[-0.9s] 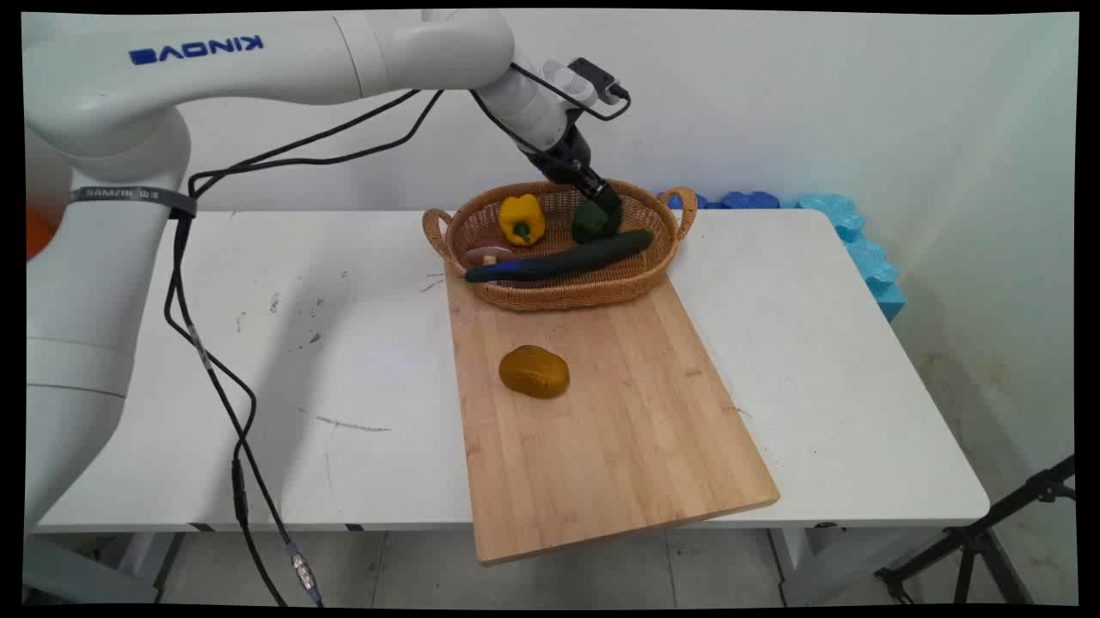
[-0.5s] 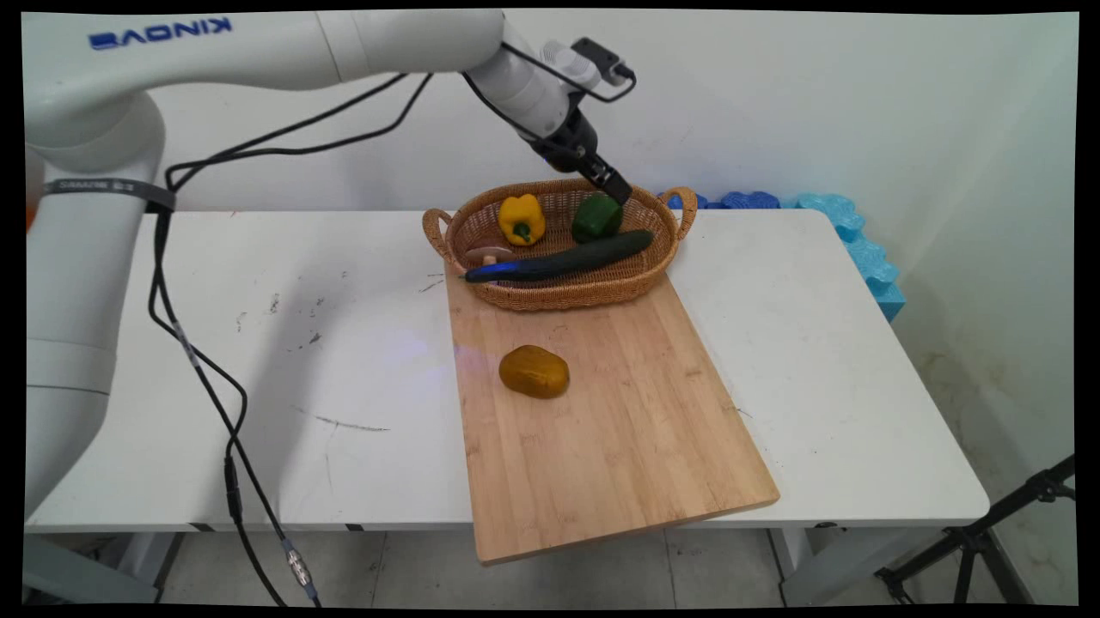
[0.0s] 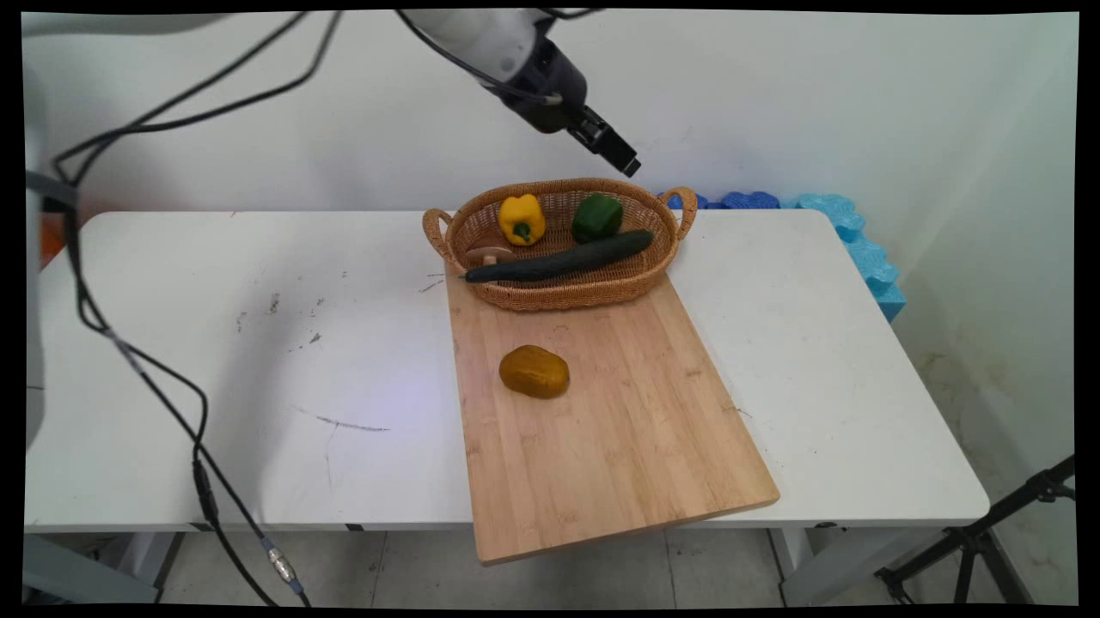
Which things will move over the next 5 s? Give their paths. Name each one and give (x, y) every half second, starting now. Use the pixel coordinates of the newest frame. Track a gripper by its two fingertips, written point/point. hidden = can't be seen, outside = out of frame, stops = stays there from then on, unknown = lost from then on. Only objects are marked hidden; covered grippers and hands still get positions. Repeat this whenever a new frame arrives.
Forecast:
brown potato: (534, 371) (534, 371) (534, 371) (534, 371) (534, 371) (536, 369) (551, 369) (559, 331) (562, 255) (555, 194) (547, 200)
black robot gripper: (631, 173)/(636, 163) (584, 238)/(591, 225) (535, 319)/(548, 308) (503, 370)/(516, 350) (517, 385)/(526, 345) (535, 388)/(539, 351) (552, 389)/(556, 352) (564, 350)/(567, 316) (572, 269)/(572, 242) (567, 204)/(563, 184) (559, 208)/(554, 189)

